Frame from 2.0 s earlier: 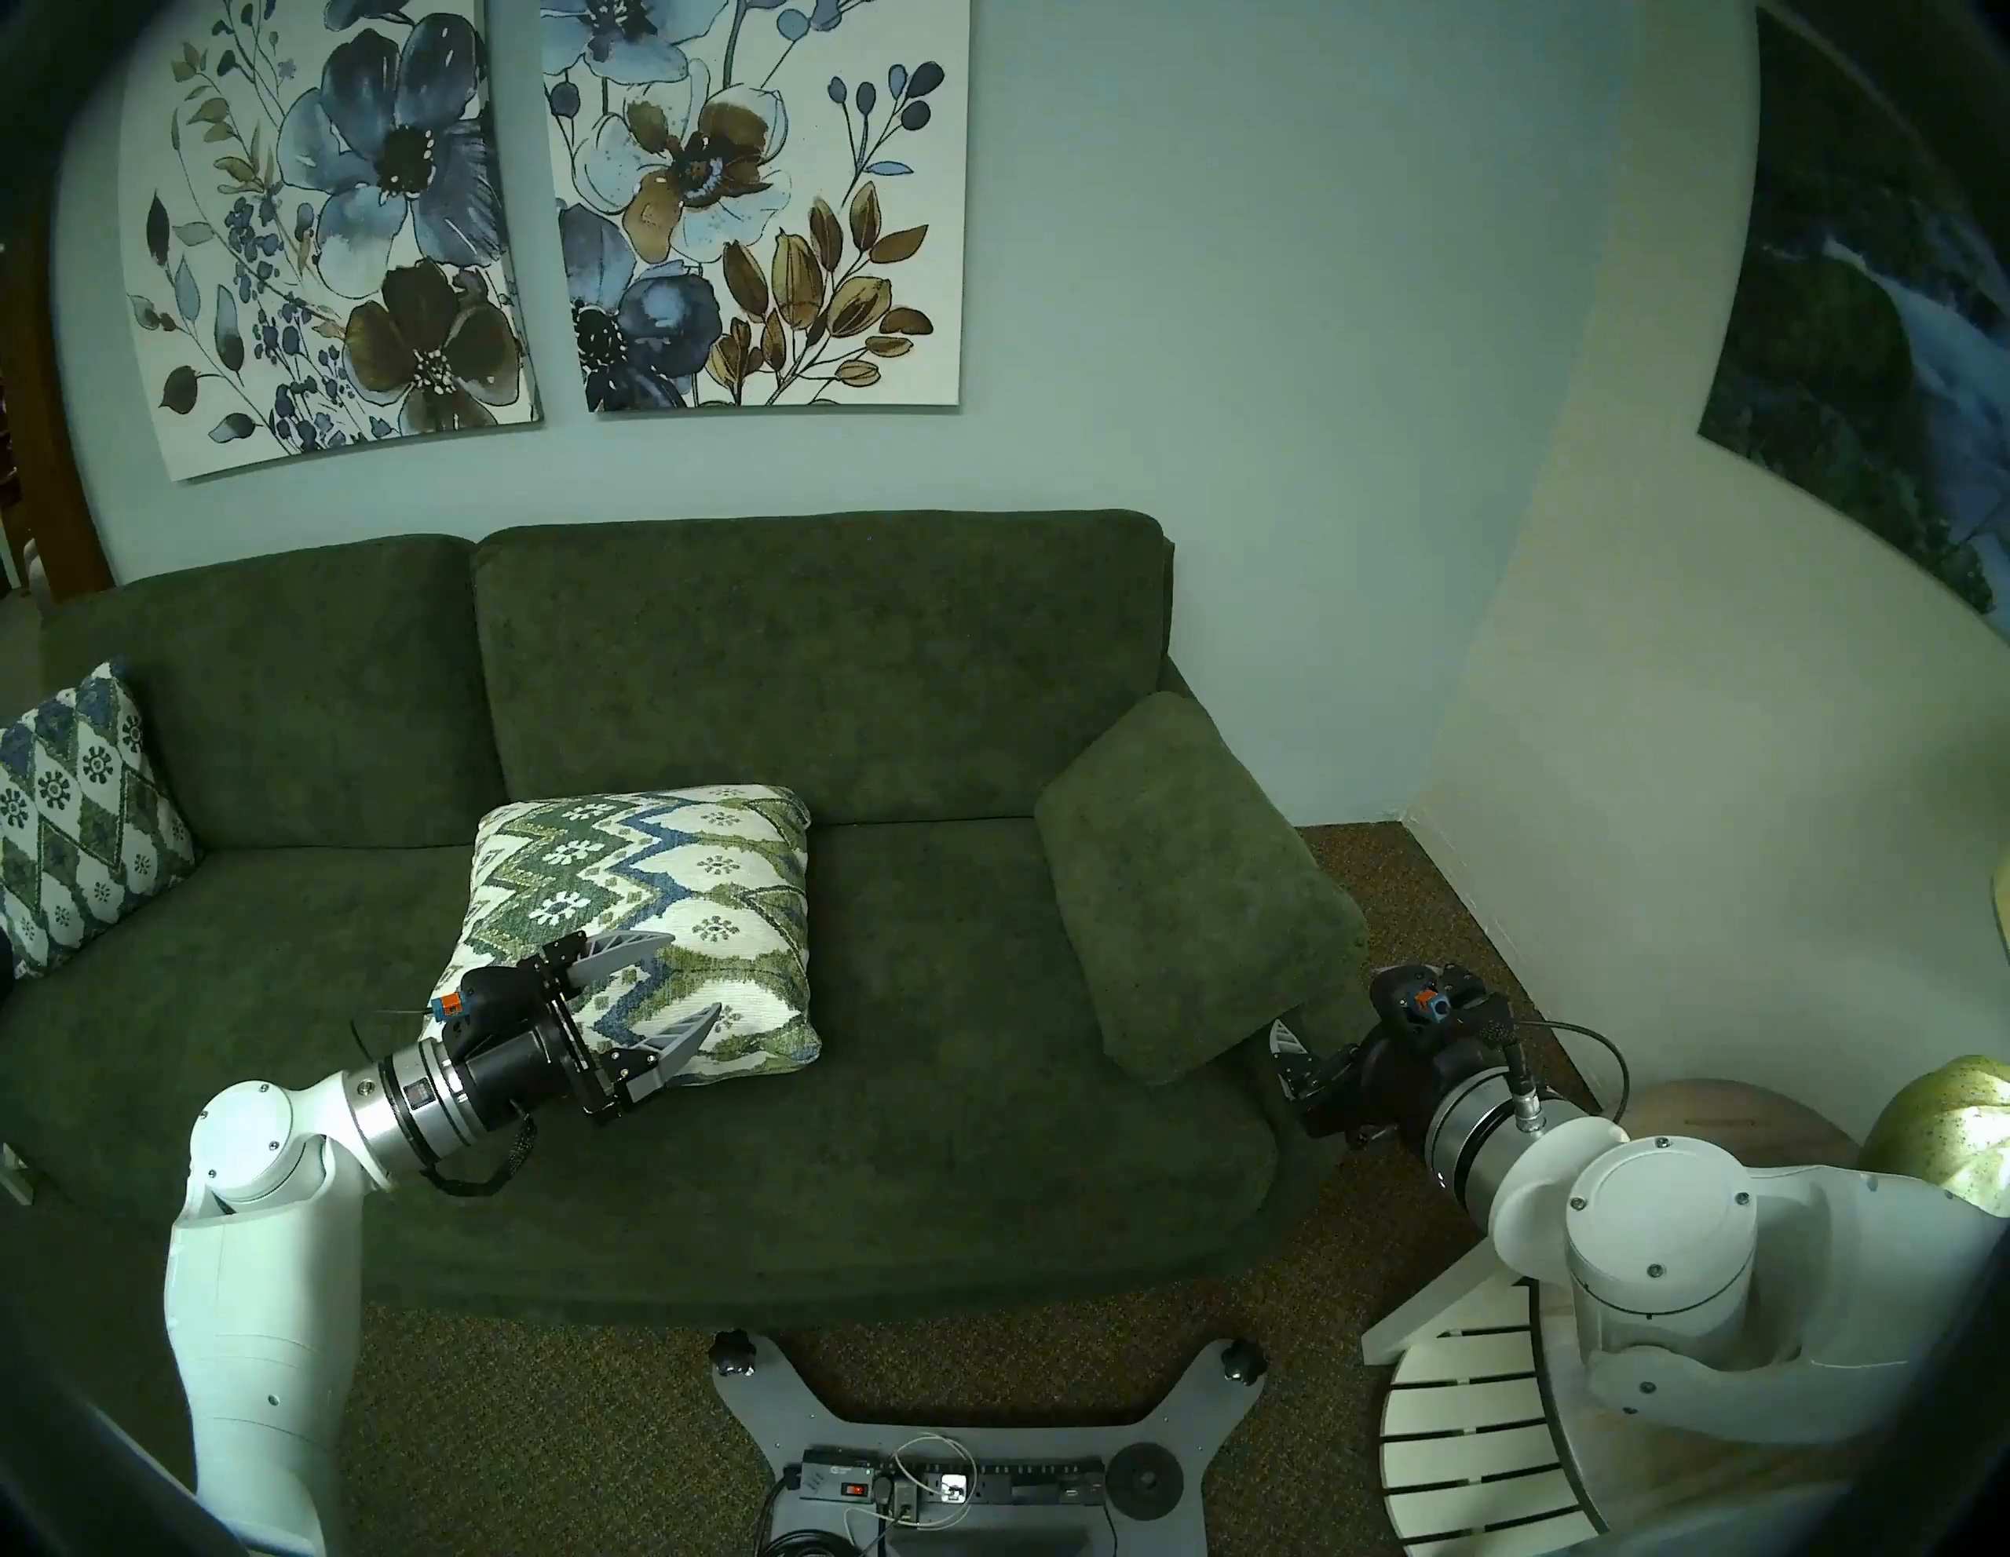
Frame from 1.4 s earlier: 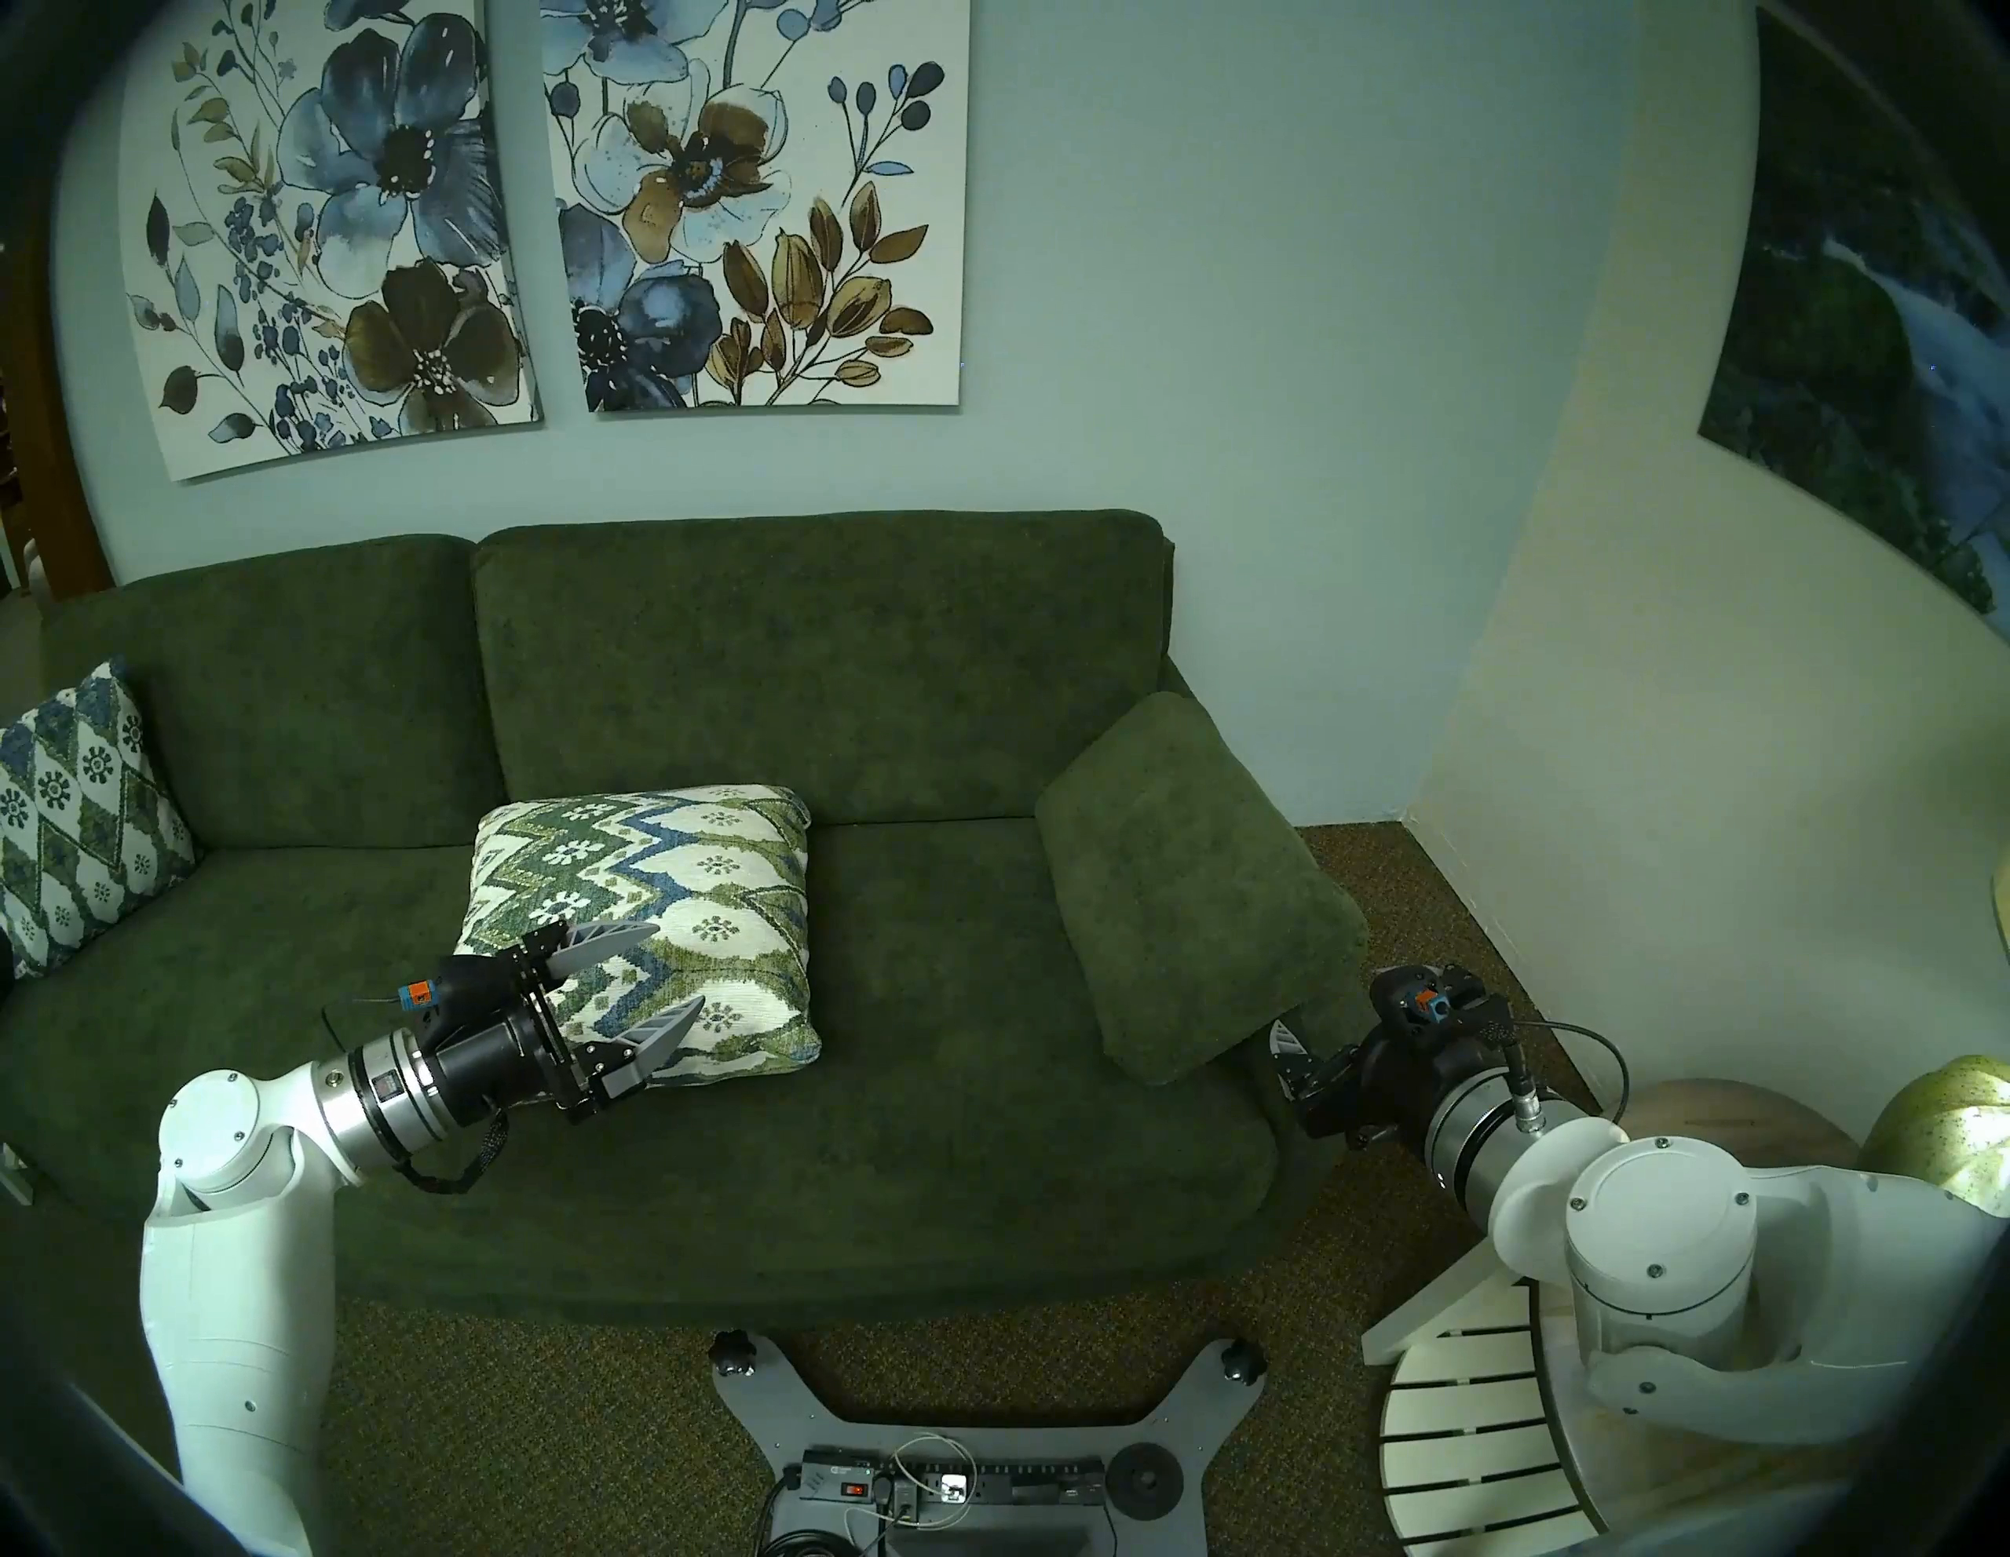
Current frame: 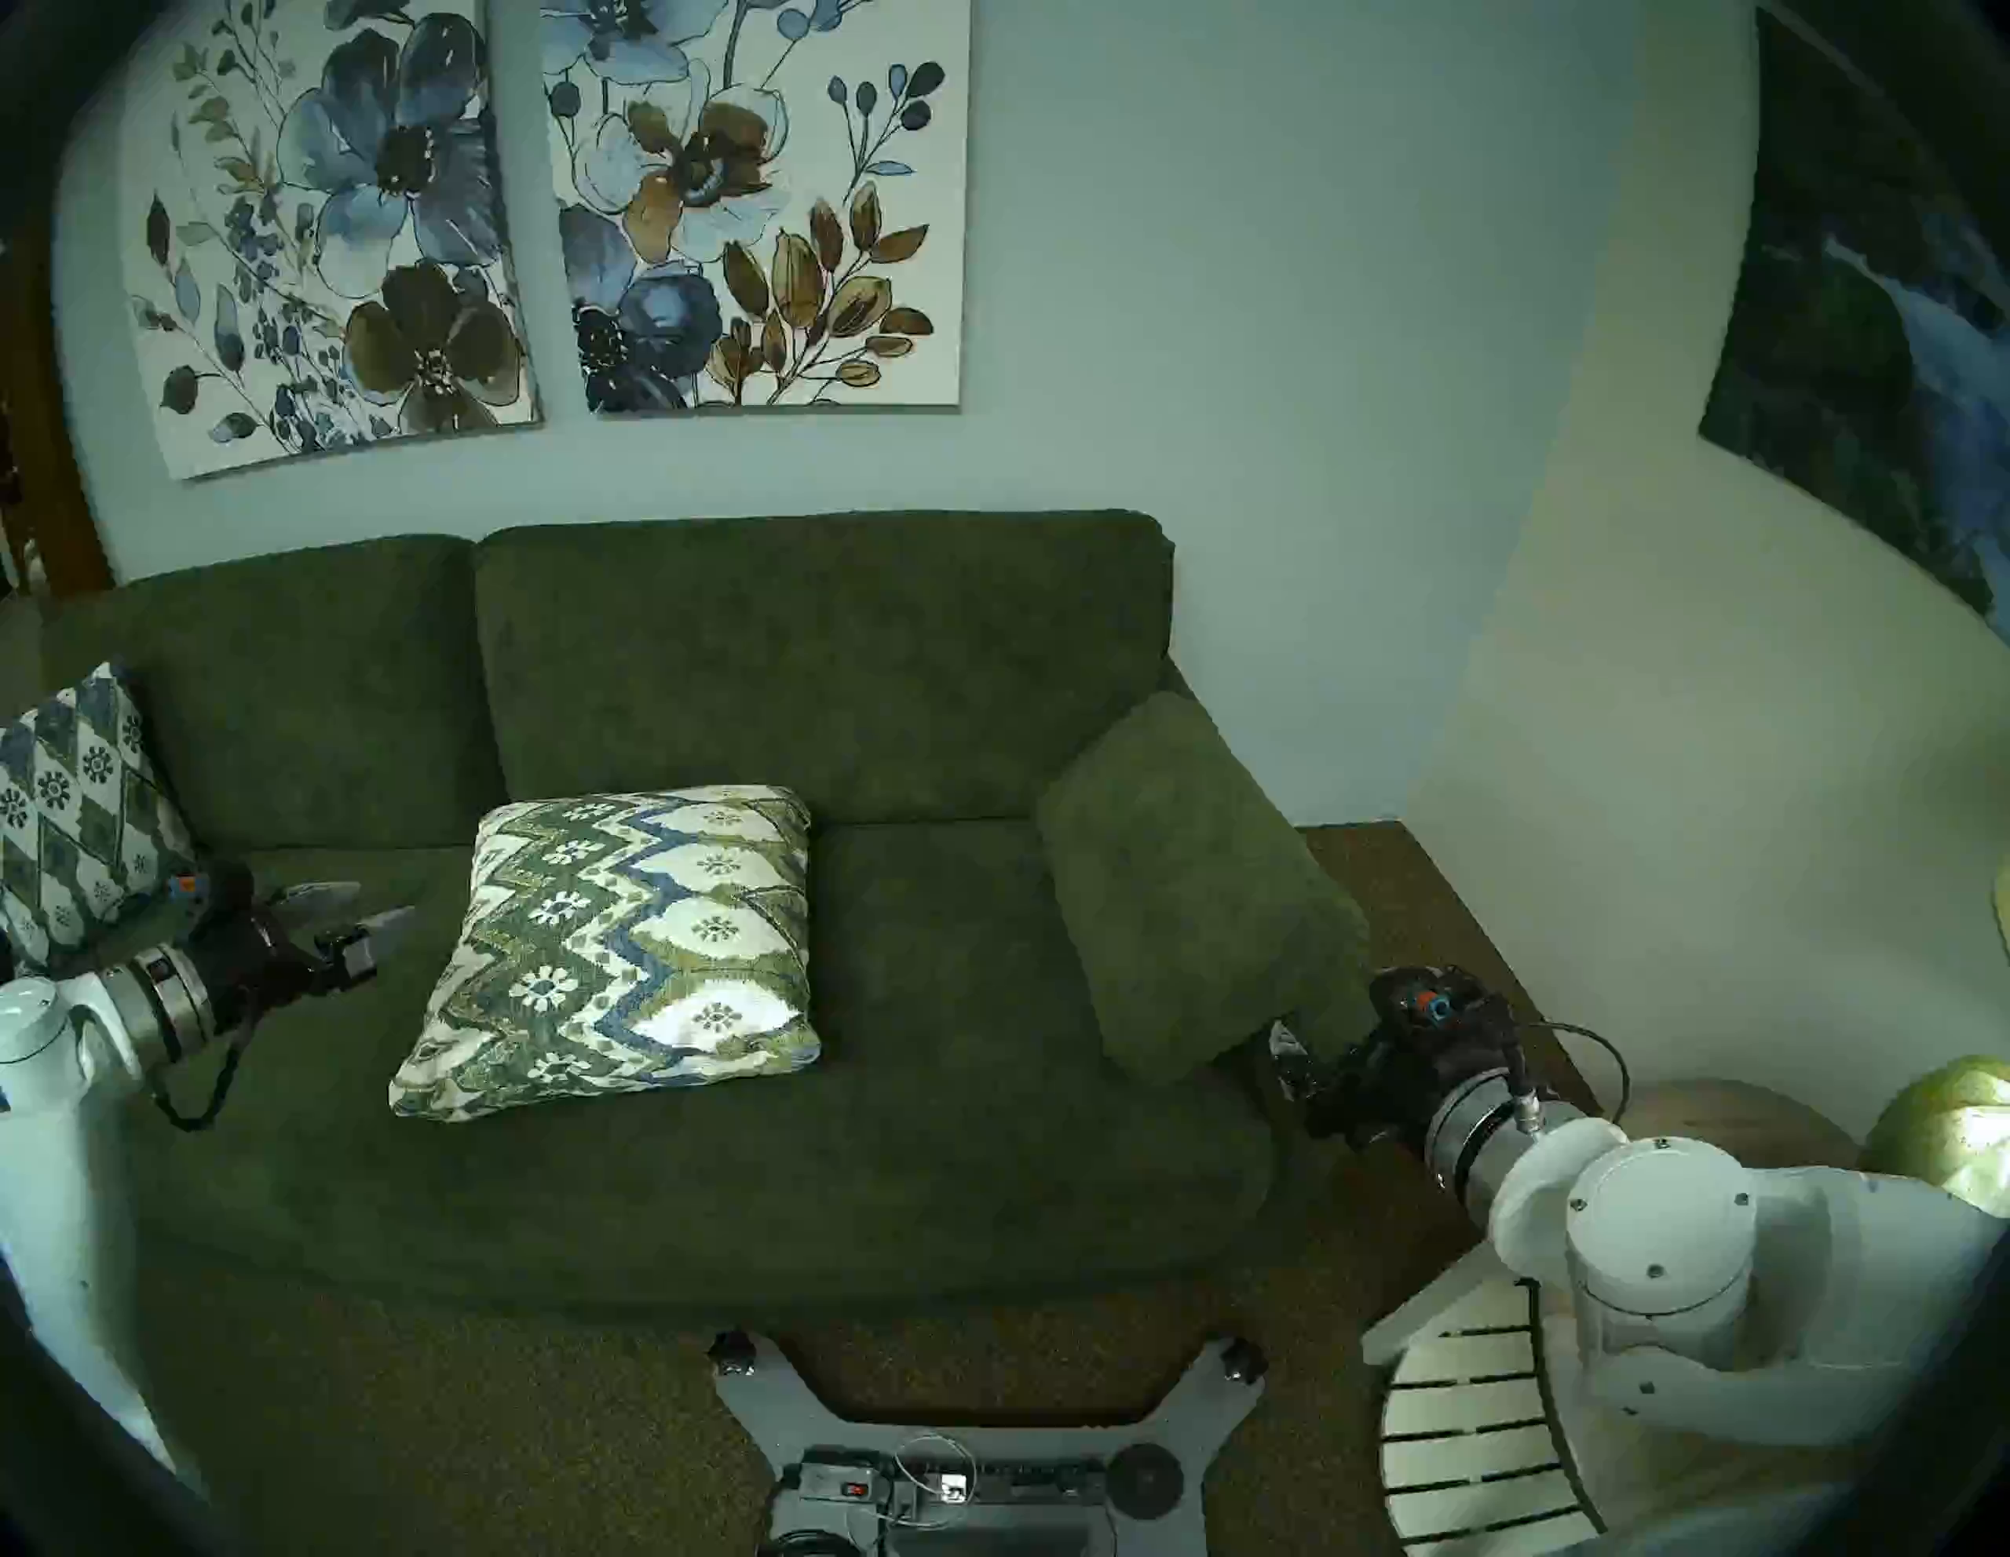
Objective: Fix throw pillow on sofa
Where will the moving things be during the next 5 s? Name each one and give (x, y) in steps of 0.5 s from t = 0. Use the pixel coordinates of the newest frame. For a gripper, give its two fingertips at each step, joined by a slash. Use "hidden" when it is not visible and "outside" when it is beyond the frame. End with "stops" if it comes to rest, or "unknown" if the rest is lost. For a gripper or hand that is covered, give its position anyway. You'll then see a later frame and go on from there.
green and white patterned throw pillow: (625, 945) (625, 945) (625, 945) (622, 947) (617, 946) (638, 920) (698, 876) (789, 866) (895, 880) (1000, 895) (1033, 901)
robot's left gripper: (309, 902)/(364, 926) (306, 1010)/(359, 1044) (342, 1016)/(399, 1055) (394, 1043)/(453, 1078) (407, 1051)/(471, 1072) (448, 980)/(451, 981) (530, 831)/(532, 832) (698, 806)/(699, 808) (910, 867)/(910, 871) (1061, 893)/(1062, 896) (1080, 865)/(1082, 868)

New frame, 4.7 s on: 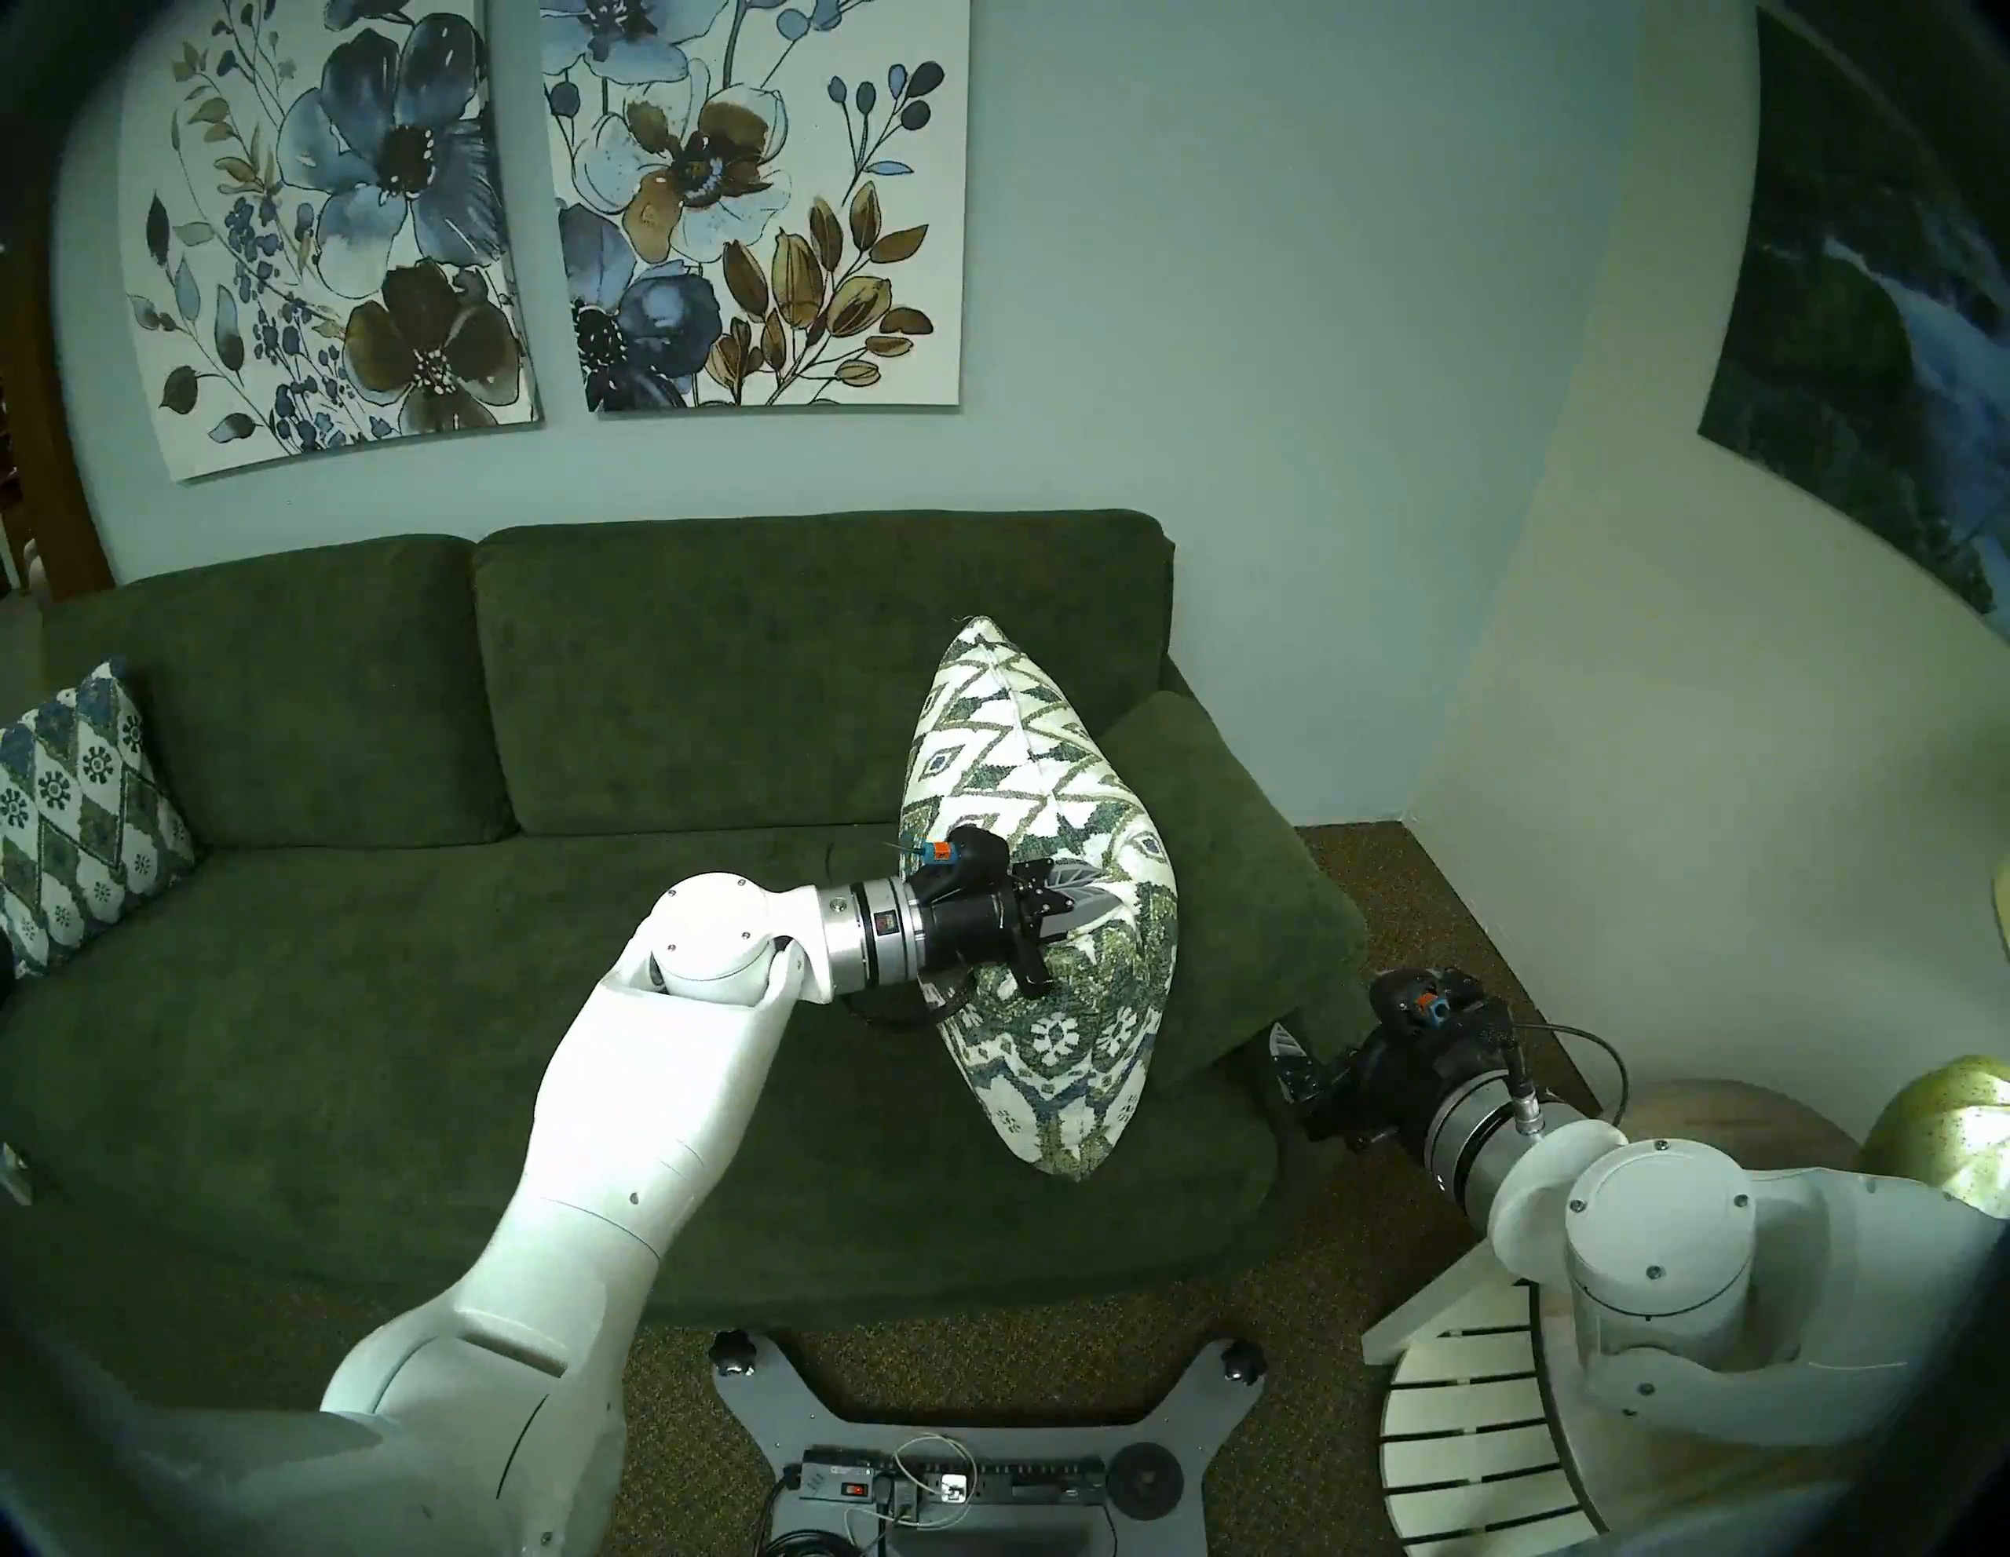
green and white patterned throw pillow: (1043, 901) (1027, 901) (1010, 904) (1006, 905) (1009, 904) (1011, 904) (1003, 904) (988, 906) (962, 905) (958, 904) (999, 890)
robot's left gripper: (1078, 887)/(1079, 890) (1079, 865)/(1081, 867) (1028, 910)/(1029, 913) (1025, 918)/(1027, 921) (1036, 915)/(1038, 918) (1042, 924)/(1044, 927) (1038, 930)/(1040, 933) (1001, 924)/(1003, 927) (924, 857)/(958, 913) (749, 787)/(794, 844) (565, 705)/(607, 744)
robot's right gripper: (1406, 1003)/(1306, 1054) (1403, 1003)/(1304, 1056) (1363, 1005)/(1269, 1066) (1284, 1048)/(1199, 1118) (1240, 1017)/(1161, 1082) (1160, 1015)/(1084, 1078) (1109, 998)/(1037, 1060) (1040, 991)/(1026, 1004) (998, 968)/(994, 972) (1002, 962)/(1000, 965) (1026, 956)/(1024, 958)

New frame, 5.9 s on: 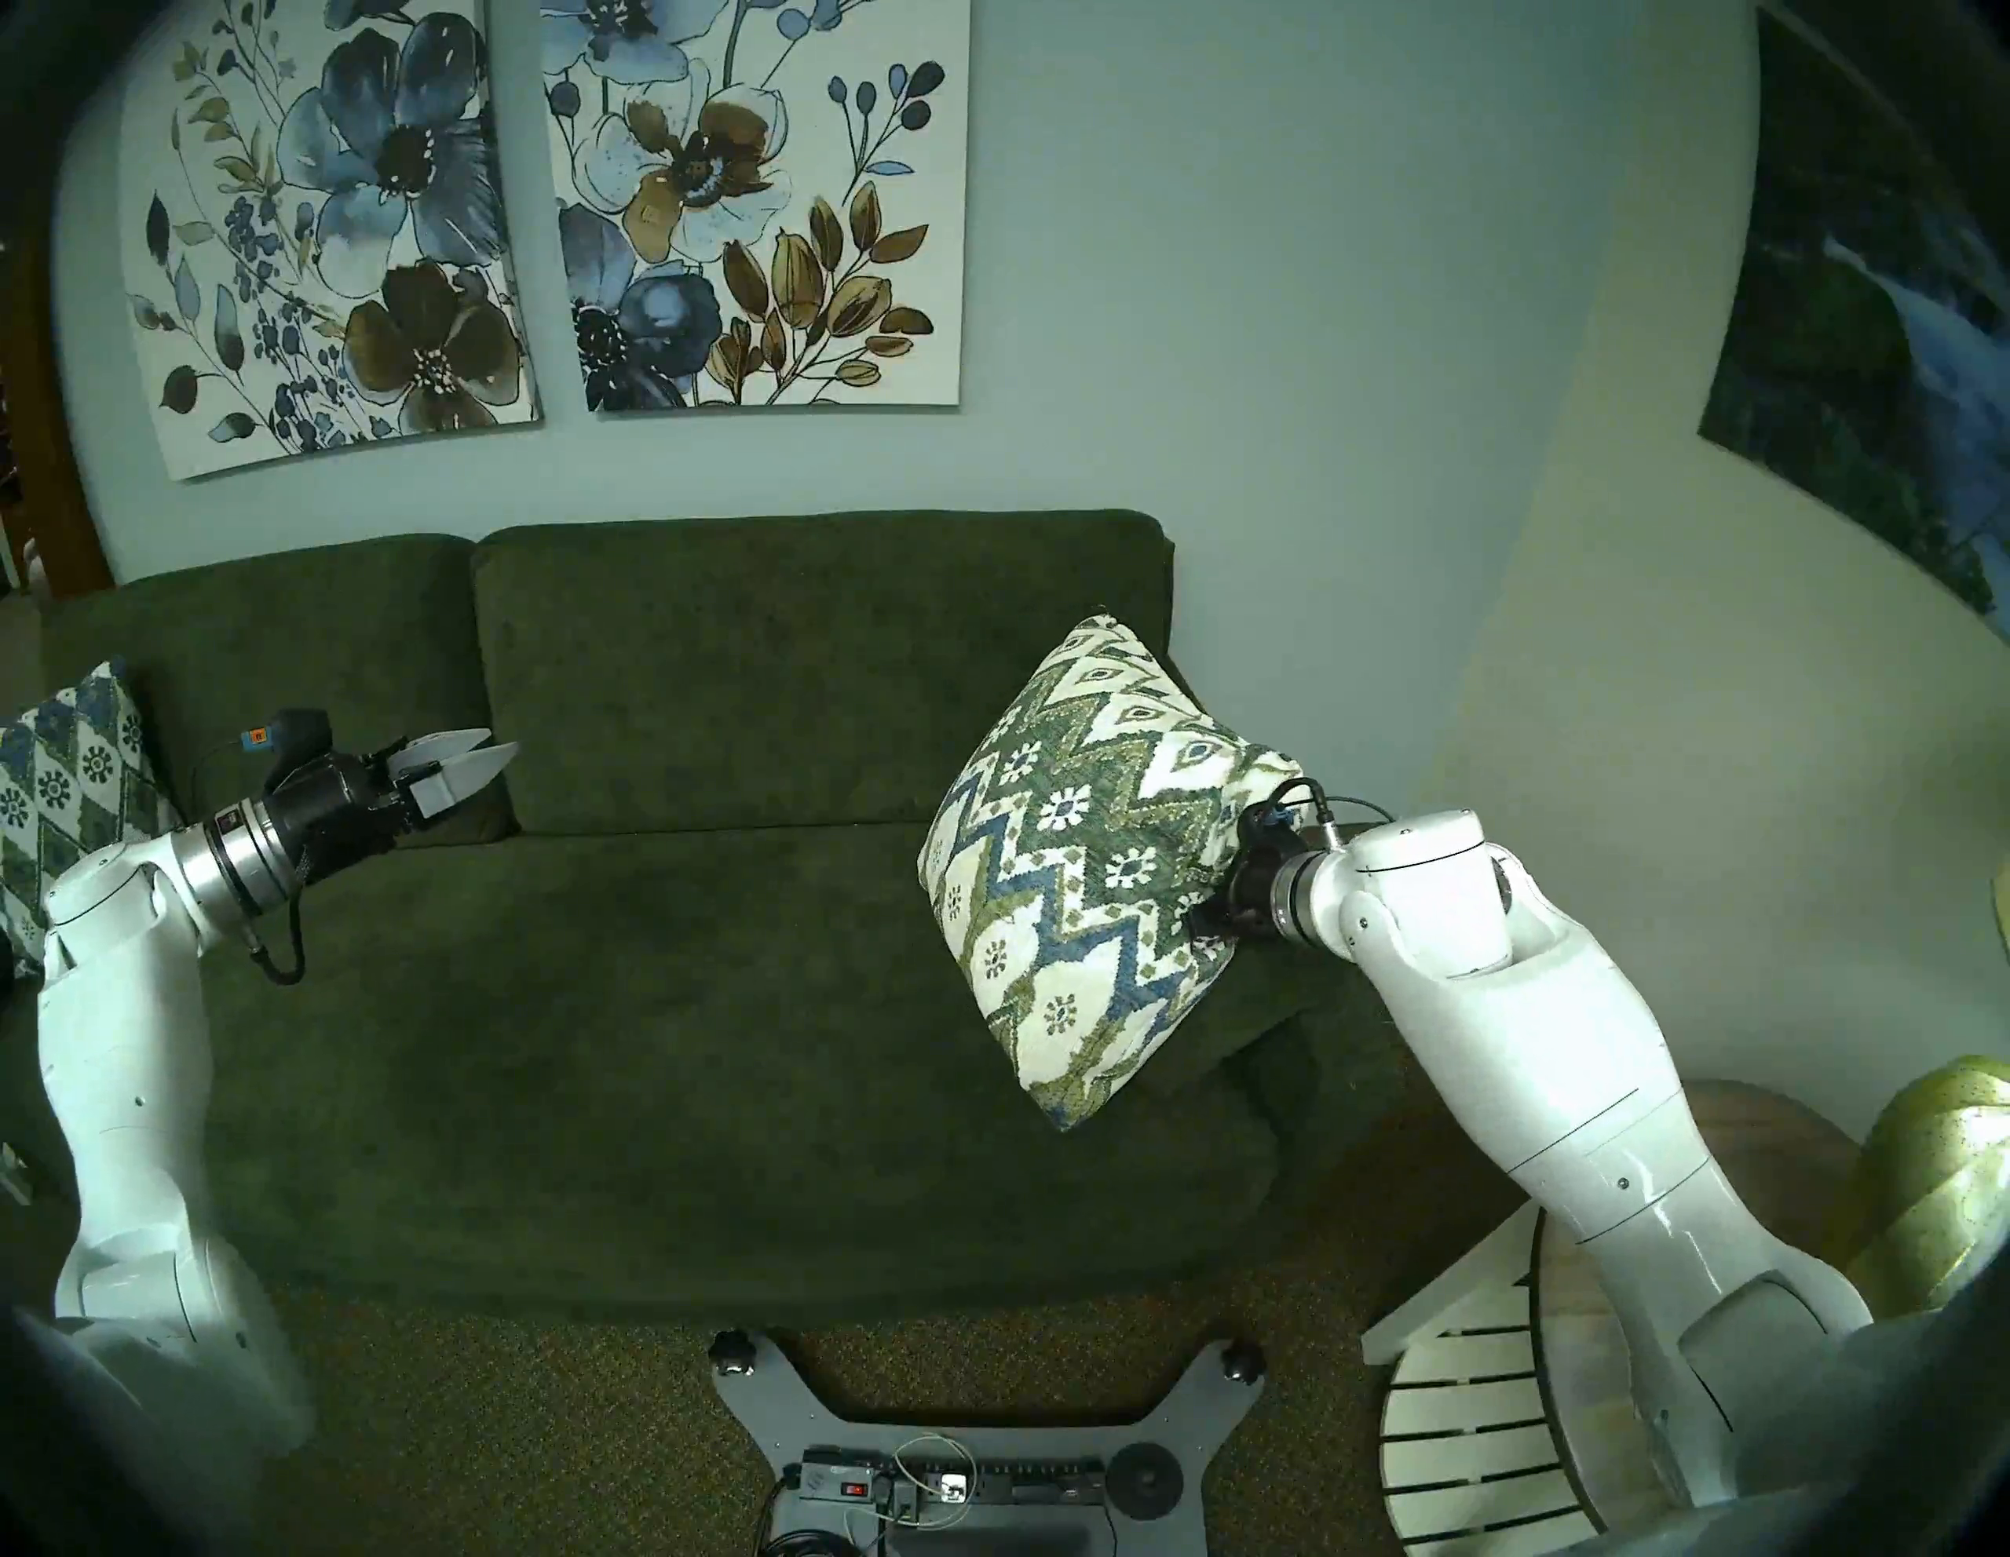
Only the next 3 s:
green and white patterned throw pillow: (1093, 860) (1056, 878) (1054, 880) (1073, 869) (1062, 874) (1054, 880) (1049, 885)
robot's right gripper: (1236, 903)/(1233, 904) (1174, 944)/(1172, 944) (1221, 925)/(1151, 947) (1306, 874)/(1222, 906) (1381, 802)/(1288, 838) (1410, 747)/(1307, 790) (1389, 810)/(1289, 857)

